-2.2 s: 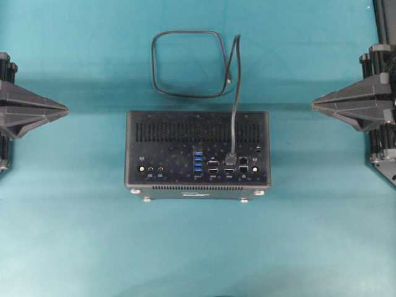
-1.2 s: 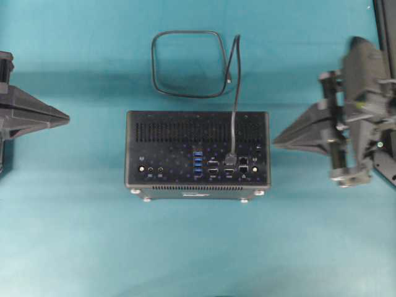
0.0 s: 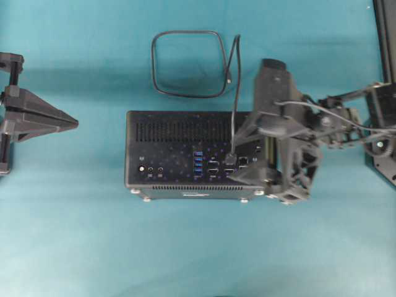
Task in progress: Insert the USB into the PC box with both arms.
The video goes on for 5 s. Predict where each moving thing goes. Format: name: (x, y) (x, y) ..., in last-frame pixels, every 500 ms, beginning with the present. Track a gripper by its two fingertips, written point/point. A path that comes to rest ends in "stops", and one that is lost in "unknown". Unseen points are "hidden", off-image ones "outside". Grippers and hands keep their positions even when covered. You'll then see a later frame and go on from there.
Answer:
black USB cable plug: (231, 159) (231, 159) (230, 158) (224, 154) (210, 149) (197, 144) (196, 145) (197, 148) stops
robot's right gripper: (236, 180)/(238, 140) (228, 176)/(231, 143) (229, 166)/(230, 153) (230, 160)/(230, 156) (214, 147)/(214, 143) (198, 148)/(198, 144) (196, 147)/(197, 143) (199, 150)/(199, 146) (200, 154)/(200, 151) (199, 153)/(200, 149) (199, 160)/(200, 154)

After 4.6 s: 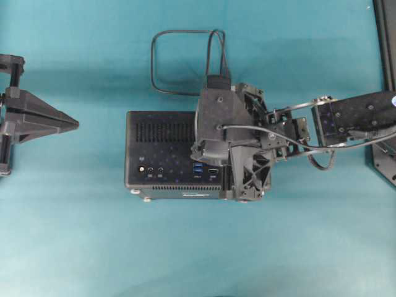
robot's left gripper: (79, 125)/(78, 127) (78, 125)/(78, 128) (76, 125)/(76, 127) (73, 123)/(72, 126) (73, 123)/(72, 126) (72, 123)/(71, 125) stops
robot's right gripper: (200, 155)/(200, 151) (199, 161)/(200, 153) (201, 180)/(202, 149) (205, 164)/(205, 132) (202, 161)/(202, 129) (196, 151)/(196, 141) (198, 153)/(199, 148) stops

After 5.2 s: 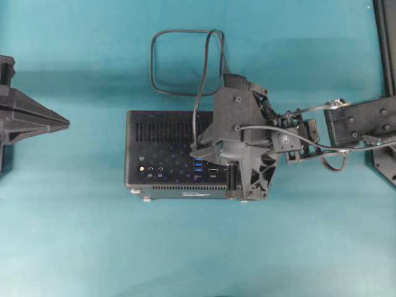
robot's left gripper: (68, 123)/(68, 126) (68, 124)/(67, 126) (66, 123)/(66, 125) (64, 124)/(63, 126) (61, 125)/(61, 127) (65, 134)/(65, 136) (69, 137)/(69, 140) (69, 140)/(69, 142) (70, 141)/(70, 144) (69, 141)/(69, 144) (73, 142)/(73, 144)
robot's right gripper: (201, 151)/(201, 146) (200, 160)/(200, 155) (202, 158)/(202, 151) (202, 168)/(203, 146) (208, 170)/(209, 138) (225, 164)/(227, 128) (262, 152)/(262, 114) (283, 153)/(279, 115) (285, 149)/(281, 111) (285, 145)/(283, 108) (285, 143)/(283, 106)

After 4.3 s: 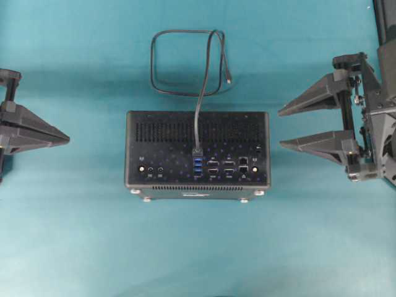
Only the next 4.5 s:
robot's left gripper: (69, 141)/(69, 143) (70, 140)/(69, 143) (73, 141)/(72, 143) (73, 139)/(72, 142) (66, 138)/(66, 141) (58, 137)/(57, 139) stops
robot's right gripper: (286, 148)/(283, 111) (285, 144)/(283, 107) (285, 142)/(284, 106) (288, 140)/(287, 104) (289, 135)/(289, 99) (291, 133)/(292, 96) (290, 135)/(290, 99) (290, 135)/(290, 99) (290, 135)/(290, 99) (293, 146)/(291, 109)

